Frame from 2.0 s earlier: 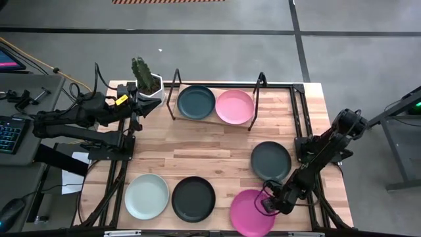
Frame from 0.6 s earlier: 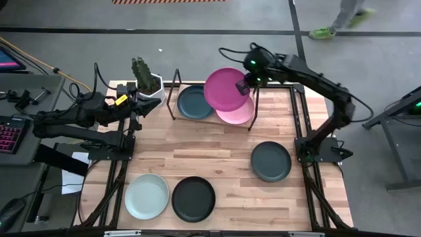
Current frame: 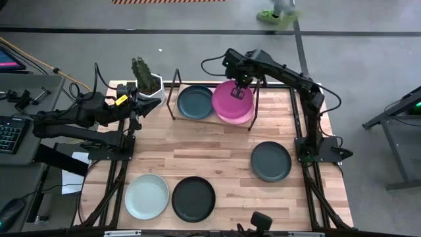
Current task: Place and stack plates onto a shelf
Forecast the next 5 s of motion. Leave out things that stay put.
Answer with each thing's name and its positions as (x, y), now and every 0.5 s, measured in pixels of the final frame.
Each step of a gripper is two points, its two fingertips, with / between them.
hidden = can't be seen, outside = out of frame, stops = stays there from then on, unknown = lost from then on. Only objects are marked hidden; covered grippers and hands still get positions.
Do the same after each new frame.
robot's left gripper: (161, 100)/(161, 100) (161, 100)/(161, 100) (161, 100)/(161, 100) (161, 100)/(161, 100) (162, 103)/(162, 103) (162, 104)/(162, 104) (164, 105)/(164, 105) (162, 158)/(161, 165) (155, 170)/(153, 178) stops
robot's right gripper: (241, 84)/(241, 84) (241, 86)/(241, 86) (241, 88)/(242, 86) (239, 93)/(241, 88) (236, 112)/(238, 108) (235, 133)/(235, 128) stops

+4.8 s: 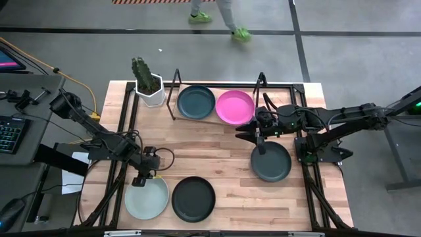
pale blue plate: (147, 196) (147, 196) (147, 196) (154, 193) (173, 160) (192, 126) (199, 126) (195, 107) (194, 101) stops
robot's left gripper: (154, 169)/(152, 177) (153, 171)/(151, 178) (154, 171)/(152, 177) (156, 171)/(156, 171) (166, 135)/(166, 135) (173, 127)/(173, 127) (182, 134)/(182, 134) (180, 119)/(180, 118) (178, 112)/(179, 112) (180, 108)/(181, 107) (181, 115)/(185, 112)

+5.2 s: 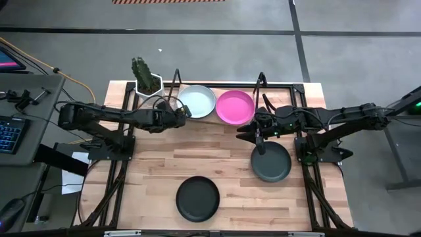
dark grey plate: (271, 161) (271, 161) (271, 161) (271, 161) (272, 160) (272, 160) (272, 160) (272, 160) (270, 160) (256, 160) (220, 136)
robot's left gripper: (179, 115)/(184, 113) (188, 135)/(189, 141) (177, 133)/(176, 141) (175, 131)/(174, 138) (175, 131)/(174, 138) (175, 130)/(174, 137) (175, 130)/(174, 137) (175, 130)/(174, 137) (175, 130)/(174, 137) (172, 128)/(172, 135) (171, 126)/(170, 133)
robot's right gripper: (237, 136)/(237, 131) (235, 133)/(235, 129) (244, 158)/(245, 154) (258, 184)/(261, 181) (256, 181)/(260, 177) (259, 178)/(263, 174) (263, 179)/(267, 175) (263, 179)/(266, 175) (267, 176)/(268, 175) (256, 182)/(256, 182) (224, 142)/(224, 142)

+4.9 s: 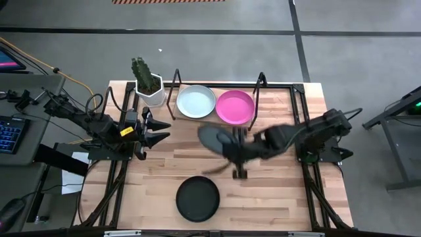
dark grey plate: (218, 140) (228, 117) (235, 103) stops
robot's left gripper: (171, 126)/(170, 133) (171, 126)/(170, 133) (171, 126)/(170, 134) (171, 126)/(170, 134) (171, 126)/(170, 134) (171, 126)/(170, 133) (172, 126)/(172, 133) (176, 128)/(177, 135) (175, 124)/(177, 131) (172, 141)/(170, 148) (165, 137)/(163, 144)
robot's right gripper: (226, 156)/(226, 156) (220, 121)/(220, 121) (227, 115)/(227, 115) (228, 115)/(228, 115) (227, 118)/(229, 113) (224, 125)/(227, 117) (233, 150)/(235, 144) (230, 160)/(232, 154) (217, 187)/(221, 182) (213, 189)/(219, 186) (215, 189)/(221, 186)

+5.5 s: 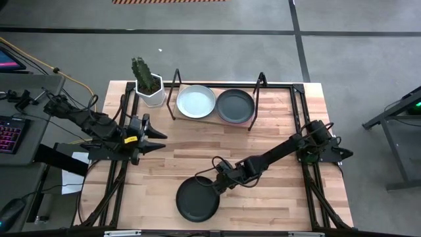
black plate: (197, 199) (197, 199) (197, 199) (198, 200) (197, 177) (196, 137) (195, 97) stops
robot's left gripper: (167, 138)/(166, 145) (167, 133)/(167, 140) (167, 133)/(167, 140) (167, 131)/(167, 138) (162, 123)/(160, 130) (159, 120)/(158, 127) (159, 120)/(158, 127) (159, 119)/(158, 126) stops
robot's right gripper: (215, 189)/(221, 185) (215, 189)/(221, 186) (213, 191)/(219, 188) (215, 191)/(216, 191) (208, 167)/(208, 167) (209, 122)/(209, 122) (212, 107)/(212, 107) (214, 106)/(214, 106) (212, 104)/(214, 106) (210, 102)/(214, 104) (218, 132)/(222, 128)

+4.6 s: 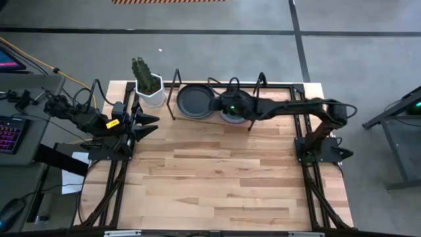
robot's left gripper: (159, 119)/(158, 126) (160, 116)/(160, 122) (165, 116)/(164, 122) (171, 110)/(171, 116) (161, 106)/(160, 112) (163, 120)/(163, 120) (163, 127)/(163, 127) (157, 129)/(157, 129) (161, 132)/(161, 132) (164, 136)/(164, 136) (164, 135)/(164, 135)
robot's right gripper: (210, 102)/(215, 103) (224, 135)/(228, 131) (242, 141)/(244, 136) (249, 138)/(251, 132) (249, 138)/(251, 132) (249, 138)/(250, 132) (249, 138)/(251, 132) (249, 139)/(251, 133) (250, 141)/(251, 135) (251, 141)/(253, 136) (267, 147)/(267, 142)

